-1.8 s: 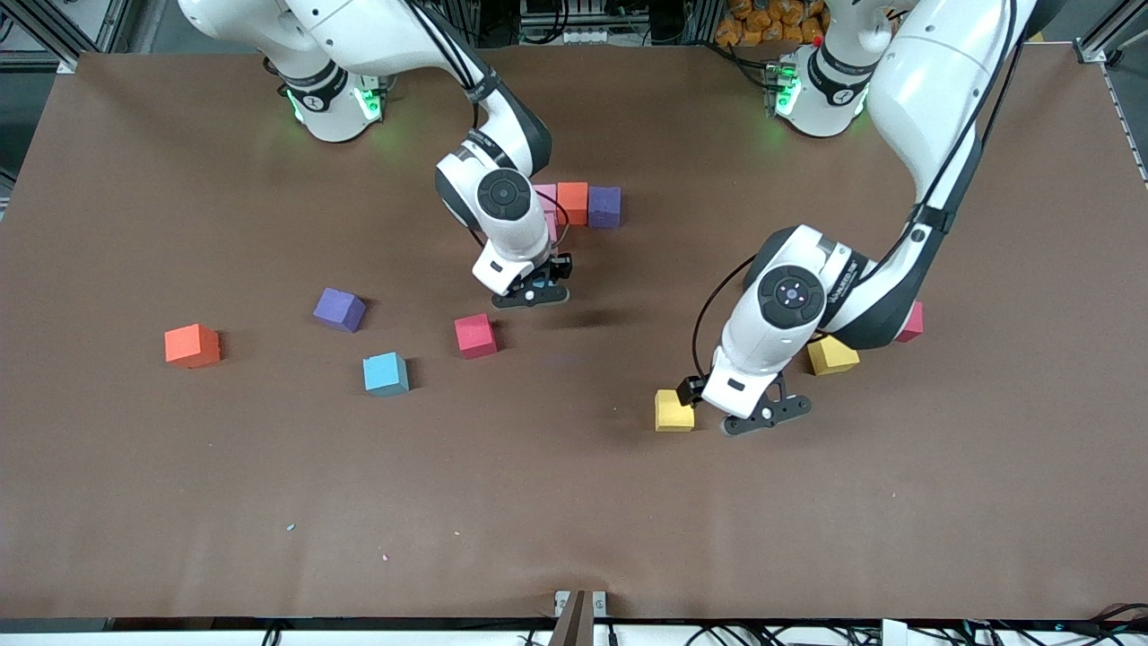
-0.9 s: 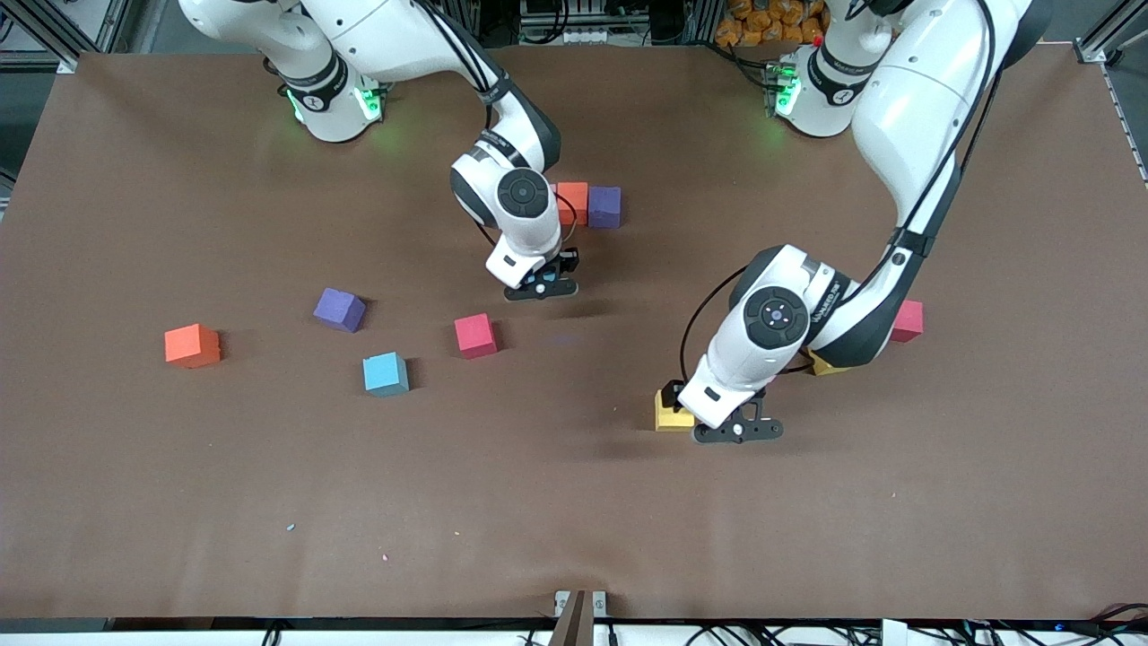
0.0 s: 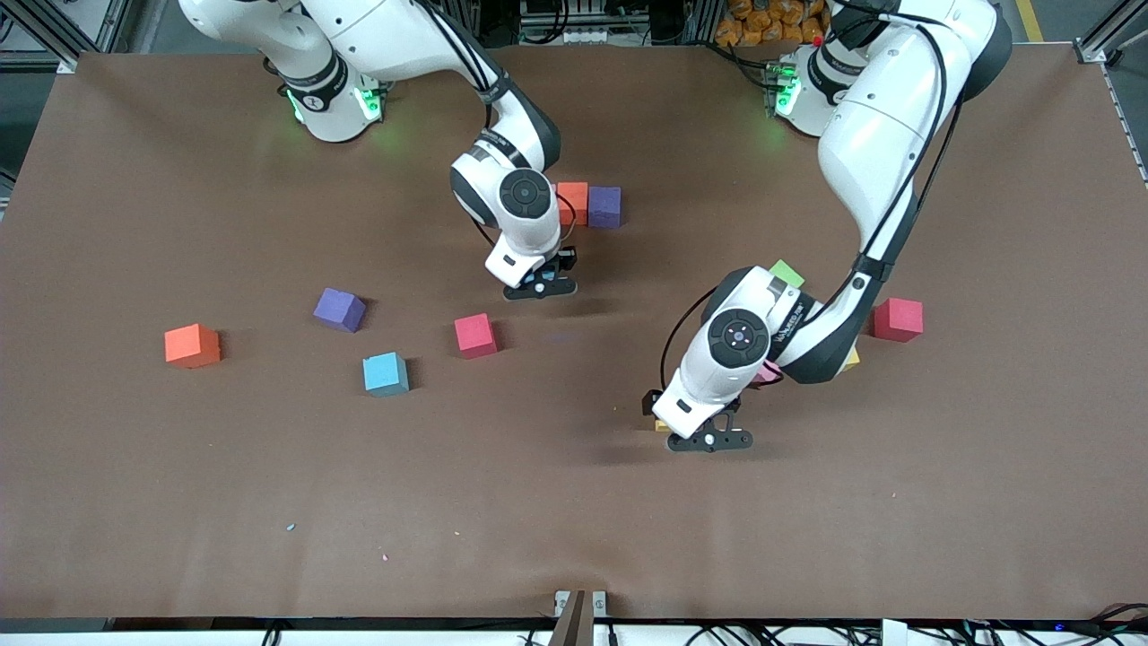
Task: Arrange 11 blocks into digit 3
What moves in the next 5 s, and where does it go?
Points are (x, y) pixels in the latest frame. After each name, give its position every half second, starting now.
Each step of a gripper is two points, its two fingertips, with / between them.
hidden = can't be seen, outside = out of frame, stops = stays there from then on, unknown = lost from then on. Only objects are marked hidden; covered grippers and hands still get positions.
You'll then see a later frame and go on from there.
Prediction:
yellow block: (674, 411) (674, 411) (676, 411) hidden hidden hidden (618, 307) (612, 271) (607, 268) (591, 266) (584, 267)
robot's left gripper: (658, 416)/(708, 414) (656, 413)/(705, 411) (661, 414)/(705, 413) (673, 416)/(703, 415) (676, 382)/(703, 370) (660, 353)/(674, 329) (624, 316)/(626, 290) (616, 277)/(612, 252) (611, 276)/(608, 252) (593, 276)/(591, 252) (587, 276)/(585, 252)
robot's right gripper: (527, 276)/(552, 274) (527, 276)/(552, 273) (522, 275)/(556, 271) (511, 267)/(558, 262) (472, 301)/(520, 290) (442, 329)/(487, 309) (451, 341)/(495, 319) (445, 355)/(490, 337) (446, 354)/(491, 338) (447, 351)/(492, 338) (456, 348)/(485, 340)

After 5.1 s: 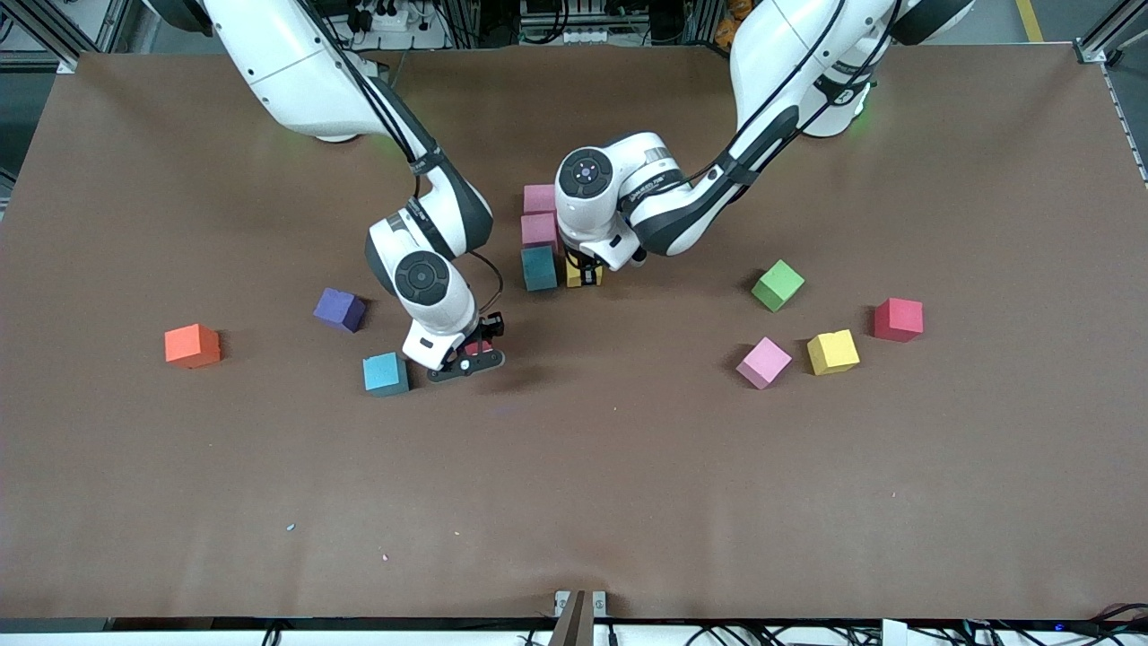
red block: (477, 336) (479, 337) (480, 337) (482, 336) (483, 336) (483, 336) (483, 336) (490, 332) (515, 319) (537, 310) (542, 307)
robot's left gripper: (587, 277)/(585, 253) (583, 277)/(581, 253) (579, 281)/(577, 257) (578, 282)/(577, 258) (576, 280)/(575, 257) (576, 280)/(575, 257) (576, 286)/(573, 248) (575, 287)/(573, 245) (601, 285)/(603, 241) (673, 331)/(682, 284) (740, 358)/(763, 315)
robot's right gripper: (457, 348)/(486, 341) (460, 353)/(489, 344) (463, 353)/(493, 344) (464, 352)/(494, 345) (466, 351)/(496, 345) (466, 351)/(496, 345) (466, 351)/(496, 345) (468, 349)/(499, 344) (498, 330)/(528, 328) (520, 321)/(549, 320) (525, 315)/(555, 314)

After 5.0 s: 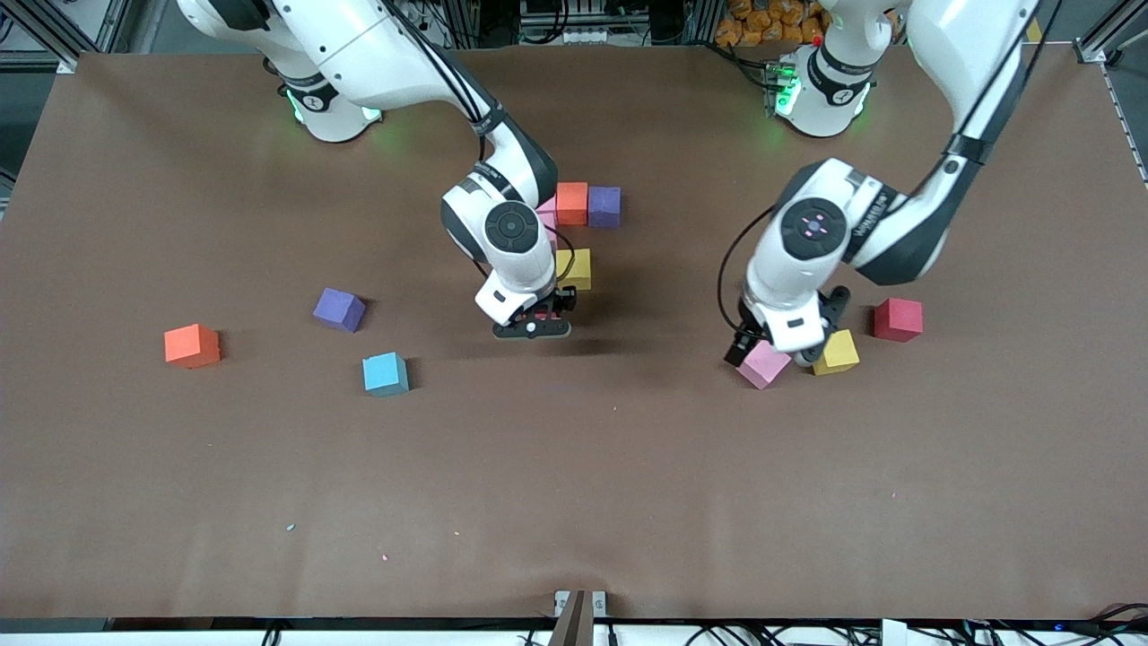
pink block: (764, 362) (764, 362) (764, 362) (764, 362) (763, 361) (762, 361) (762, 361) (760, 362) (747, 355) (694, 323) (652, 293)
robot's left gripper: (735, 356)/(758, 313) (770, 367)/(795, 326) (760, 367)/(789, 329) (761, 370)/(791, 334) (759, 374)/(788, 338) (761, 383)/(788, 346) (760, 386)/(787, 349) (763, 382)/(777, 355) (761, 380)/(772, 356) (705, 351)/(707, 325) (664, 298)/(660, 273)
robot's right gripper: (526, 315)/(555, 314) (524, 314)/(553, 313) (524, 312)/(553, 311) (525, 310)/(554, 309) (526, 307)/(555, 306) (519, 300)/(564, 298) (504, 305)/(552, 304) (425, 344)/(475, 344) (365, 366)/(415, 359) (360, 378)/(409, 366) (359, 382)/(407, 369)

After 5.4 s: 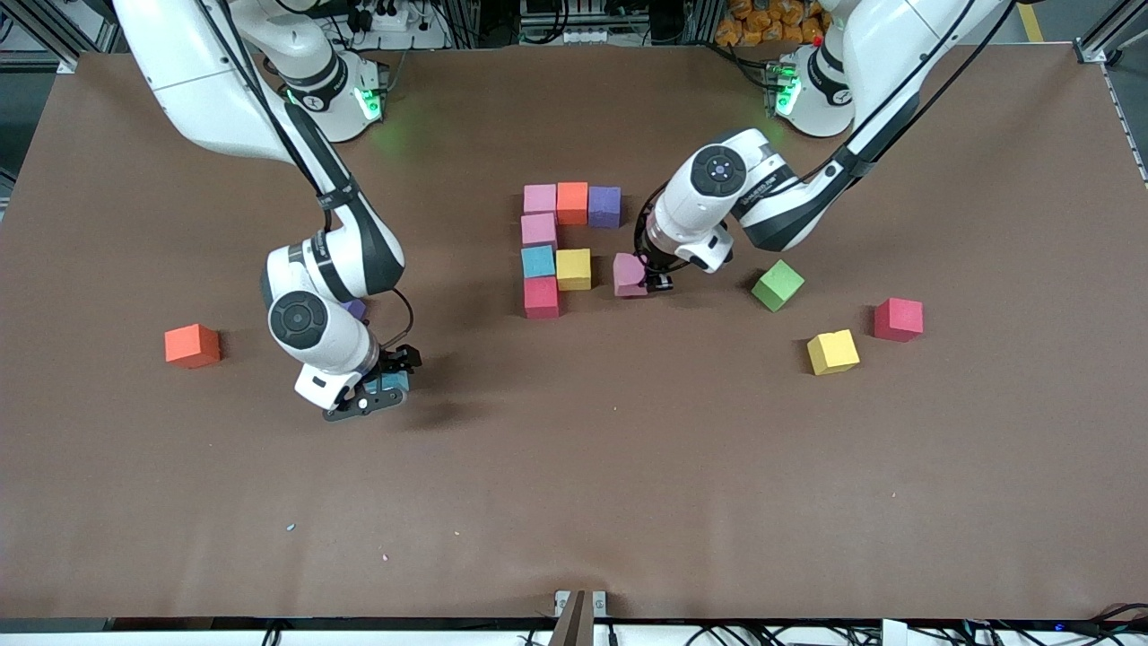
pink block: (631, 275) (624, 278) (621, 283) (619, 281) (617, 278) (614, 276) (612, 275) stops
light blue block: (386, 373) (388, 375) (397, 378) (444, 367) (491, 356) (524, 347) (531, 342) (538, 338) (542, 334) stops
robot's left gripper: (644, 285)/(638, 260) (634, 288)/(630, 264) (629, 294)/(625, 269) (629, 290)/(625, 266) (625, 287)/(621, 263) (622, 284)/(618, 260) (617, 280)/(614, 256) stops
robot's right gripper: (359, 382)/(406, 370) (361, 385)/(402, 375) (382, 386)/(411, 378) (431, 370)/(461, 365) (493, 345)/(523, 343) (513, 347)/(541, 347) (530, 340)/(558, 338) (527, 340)/(555, 338) (526, 337)/(554, 335) (526, 334)/(554, 332) (518, 333)/(563, 330)

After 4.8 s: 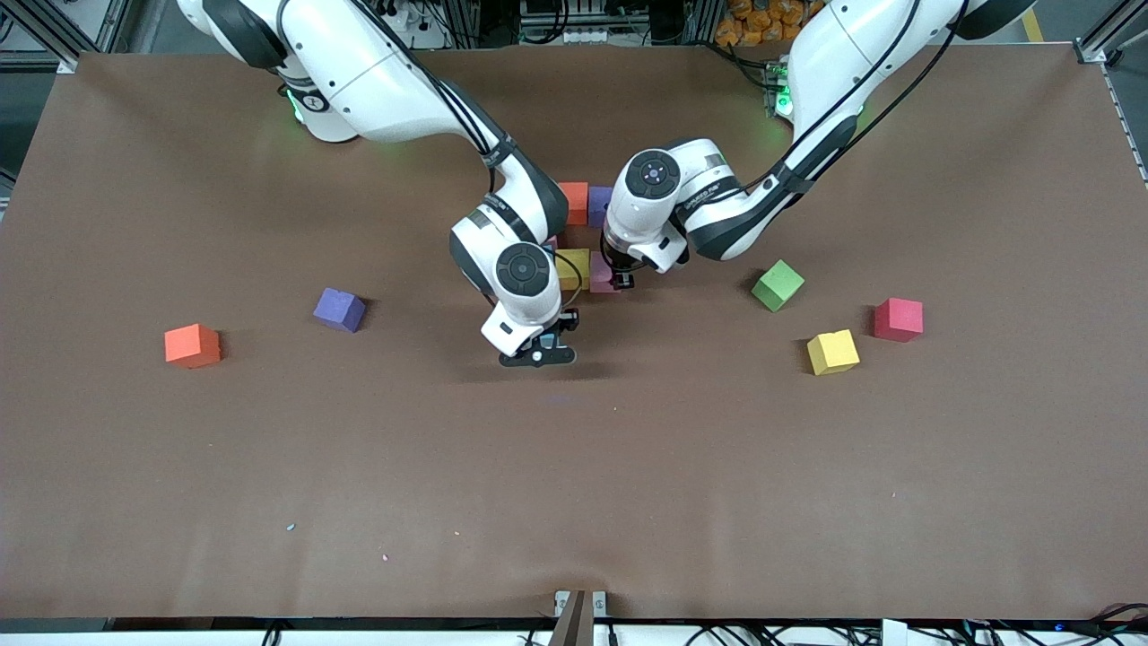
yellow block: (832, 352) (832, 352) (832, 352) (832, 352) (832, 352) (832, 352) (832, 352) (832, 352) (836, 353) (813, 363) (746, 367)
robot's left gripper: (614, 282)/(611, 258) (614, 287)/(608, 245) (621, 291)/(615, 248) (660, 309)/(661, 264) (755, 361)/(769, 315) (816, 371)/(852, 338) (827, 364)/(872, 347) (819, 360)/(863, 345) (826, 359)/(859, 348) (807, 379)/(826, 359) (752, 388)/(762, 362)
robot's right gripper: (525, 333)/(556, 331) (518, 338)/(565, 335) (453, 349)/(505, 342) (342, 367)/(398, 354) (211, 348)/(272, 333) (97, 306)/(168, 295) (3, 267)/(82, 259) outside/(74, 232) (14, 233)/(88, 231) outside/(59, 239) outside/(71, 240)

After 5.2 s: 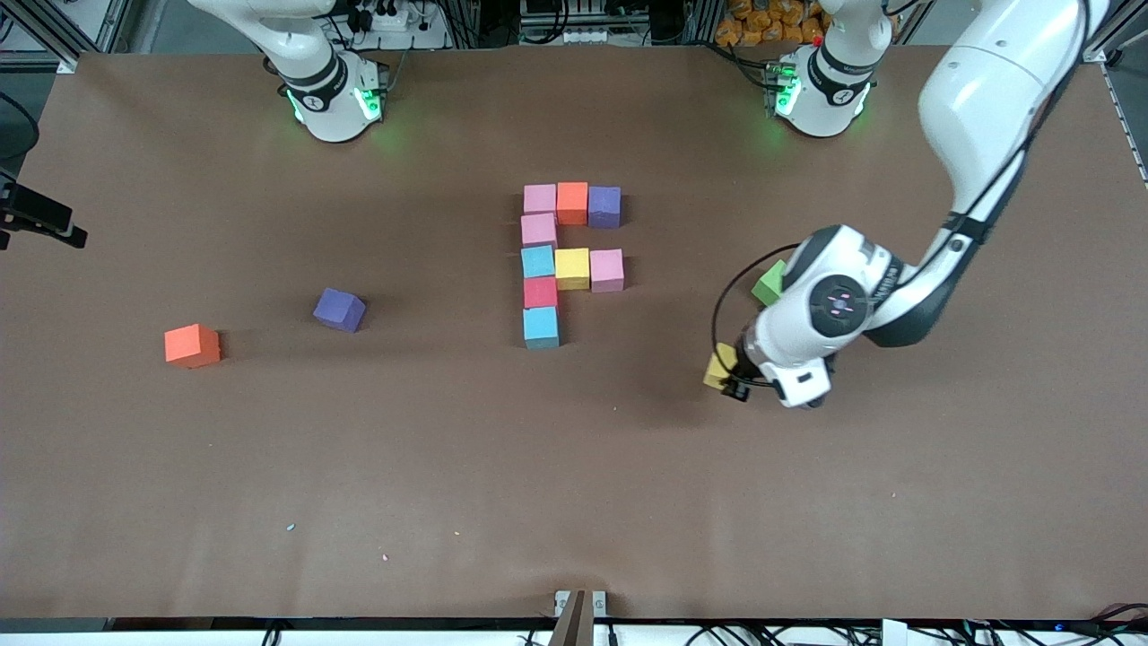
yellow block: (725, 368) (649, 339) (620, 335) (606, 333) (593, 330) (581, 329) stops
robot's left gripper: (727, 384)/(735, 358) (648, 353)/(655, 326) (621, 350)/(624, 323) (599, 346)/(601, 320) (593, 346)/(593, 320) (583, 342)/(582, 317) (583, 344)/(580, 318) (582, 343)/(579, 317) stops

